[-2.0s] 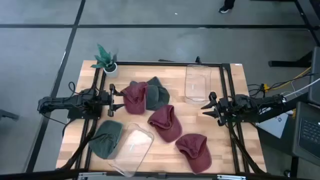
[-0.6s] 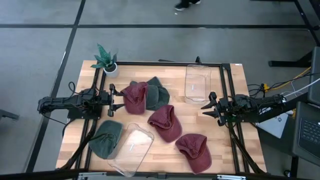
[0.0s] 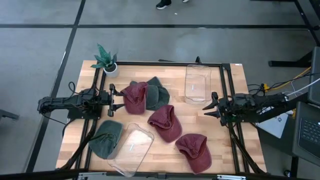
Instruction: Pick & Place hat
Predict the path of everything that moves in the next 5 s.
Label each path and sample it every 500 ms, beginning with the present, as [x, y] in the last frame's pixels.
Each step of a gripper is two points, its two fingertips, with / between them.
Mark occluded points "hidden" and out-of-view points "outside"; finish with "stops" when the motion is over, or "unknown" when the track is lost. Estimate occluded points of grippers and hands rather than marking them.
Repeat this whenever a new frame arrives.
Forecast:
robot's right gripper: [204, 114]/[203, 110] [202, 113]/[201, 108] [192, 112]/[190, 107] [182, 119]/[181, 114] [179, 126]/[179, 121] [183, 123]/[183, 119] [179, 113]/[183, 108] [170, 112]/[175, 108] [167, 113]/[172, 110] [168, 112]/[172, 110] [169, 112]/[170, 112]

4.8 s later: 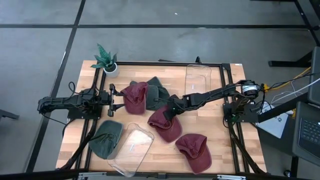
maroon cap: [166, 123] [167, 118] [165, 107] [160, 85] [159, 80] [159, 86] [161, 95] [164, 102] [167, 106] stops
robot's right gripper: [169, 111]/[170, 111] [166, 112]/[166, 112] [164, 97]/[164, 97] [163, 73]/[163, 73] [161, 67]/[161, 67] [159, 84]/[159, 84] [159, 108]/[160, 107] [160, 114]/[160, 113] [159, 120]/[161, 114] [157, 111]/[156, 103] [155, 105]/[154, 98]

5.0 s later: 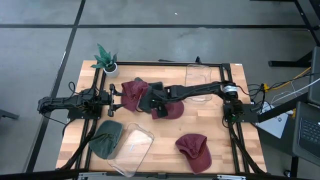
maroon cap: [167, 107] [168, 107] [169, 106] [171, 110] [173, 114] [175, 118] stops
robot's right gripper: [155, 105]/[154, 98] [157, 104]/[155, 98] [160, 101]/[160, 99] [167, 110]/[167, 109] [175, 122]/[175, 121] [168, 122]/[168, 120] [164, 121]/[161, 114] [168, 121]/[164, 116] [168, 121]/[166, 118] [167, 119]/[166, 118] [164, 116]/[164, 114]

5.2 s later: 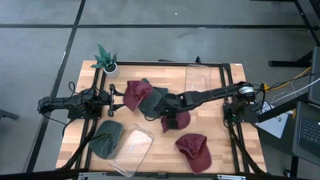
maroon cap: [174, 118] [163, 115] [164, 112] [171, 108] [177, 108] [180, 106] [179, 91] [183, 79] [188, 73] [191, 74] [193, 81]
robot's right gripper: [165, 114]/[165, 113] [166, 109]/[166, 107] [167, 106]/[167, 104] [175, 101]/[174, 99] [181, 100]/[181, 98] [184, 98]/[183, 96] [185, 81]/[185, 79] [188, 67]/[189, 65] [194, 59]/[195, 58] [194, 65]/[194, 63] [194, 74]/[194, 73]

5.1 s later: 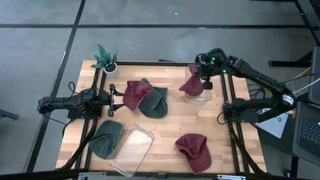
robot's right gripper: [194, 76]/[194, 75] [193, 79]/[193, 77] [193, 78]/[192, 76] [195, 71]/[195, 70] [199, 77]/[198, 76] [196, 80]/[195, 77] [195, 81]/[196, 74] [198, 81]/[200, 74] [193, 77]/[193, 77] [193, 84]/[193, 84] [194, 80]/[194, 80]

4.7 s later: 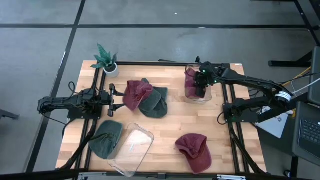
robot's right gripper: [194, 85]/[194, 85] [197, 78]/[197, 78] [199, 98]/[199, 98] [205, 120]/[205, 119] [204, 133]/[204, 133] [203, 141]/[204, 138] [213, 146]/[217, 140] [207, 146]/[211, 141] [203, 141]/[206, 138] [201, 138]/[204, 136] [201, 142]/[203, 141]

